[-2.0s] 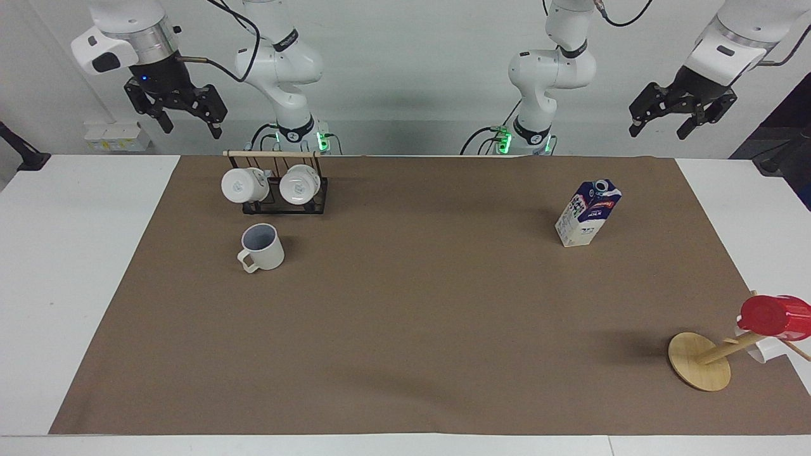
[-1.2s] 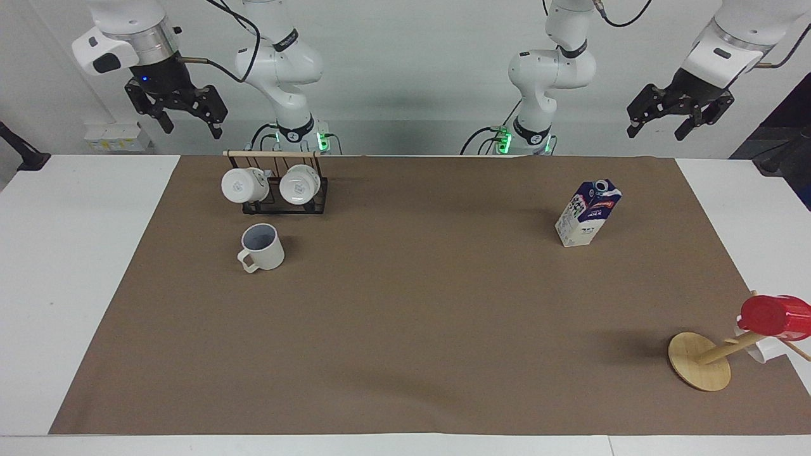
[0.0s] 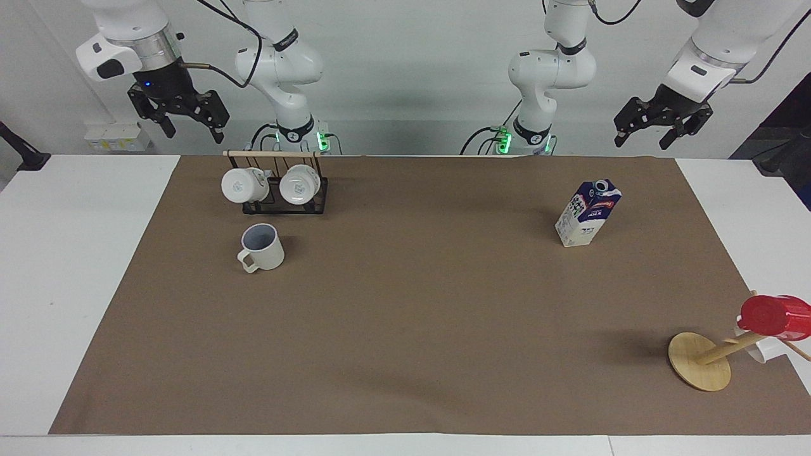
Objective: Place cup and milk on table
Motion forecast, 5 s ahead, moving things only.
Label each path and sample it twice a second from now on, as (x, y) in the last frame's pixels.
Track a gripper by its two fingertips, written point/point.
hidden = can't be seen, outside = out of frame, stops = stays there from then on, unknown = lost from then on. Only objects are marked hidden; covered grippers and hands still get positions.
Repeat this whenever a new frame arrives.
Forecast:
white mug with dark interior: (261, 247) (261, 247) (261, 247) (261, 247) (261, 247) (261, 247) (261, 248) (263, 252) (288, 246) (339, 242) (378, 239)
robot's left gripper: (620, 144)/(662, 146) (620, 143)/(661, 145) (620, 143)/(661, 145) (619, 143)/(661, 145) (619, 143)/(660, 145) (615, 146)/(656, 148) (604, 162)/(643, 163) (597, 169)/(635, 171) (589, 181)/(624, 182) (580, 194)/(614, 195) (583, 199)/(607, 200)
robot's right gripper: (173, 135)/(218, 140) (194, 165)/(237, 170) (242, 211)/(281, 214) (260, 237)/(296, 237) (264, 244)/(299, 242) (269, 245)/(294, 244) (279, 247)/(281, 247) (280, 252)/(282, 253) (306, 242)/(307, 242) (360, 239)/(362, 239) (397, 238)/(398, 238)

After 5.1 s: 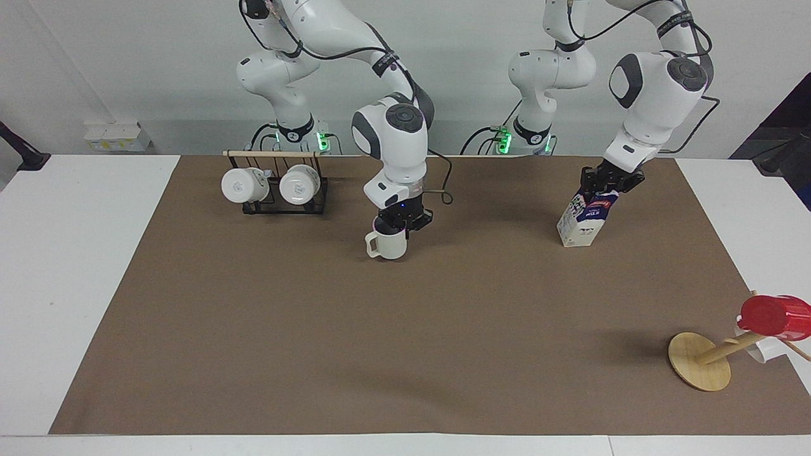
blue and white milk carton: (588, 213) (591, 214) (594, 213) (574, 207) (531, 203) (495, 200) (470, 217) (464, 224) stops
robot's left gripper: (587, 200)/(604, 201) (589, 201)/(605, 201) (597, 196)/(613, 197) (583, 193)/(598, 193) (527, 186)/(542, 185) (491, 179)/(506, 179) (465, 201)/(480, 201) (455, 210)/(478, 209) (456, 193)/(491, 191) (510, 166)/(549, 168) (590, 147)/(633, 151)
robot's right gripper: (404, 237)/(406, 237) (416, 236)/(417, 236) (410, 237)/(421, 238) (400, 234)/(434, 237) (363, 218)/(401, 222) (290, 207)/(330, 212) (221, 195)/(263, 200) (184, 179)/(227, 184) (156, 134)/(201, 141) (159, 128)/(206, 133) (167, 134)/(213, 139)

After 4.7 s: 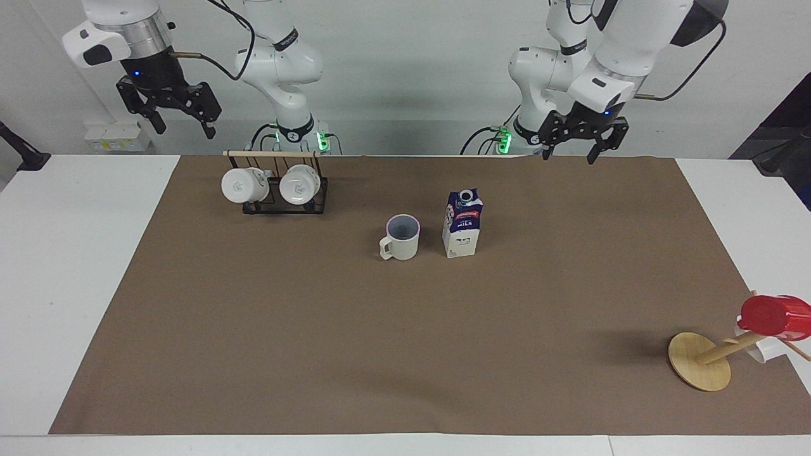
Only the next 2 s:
robot's left gripper: (548, 158)/(589, 161) (608, 145)/(651, 148) stops

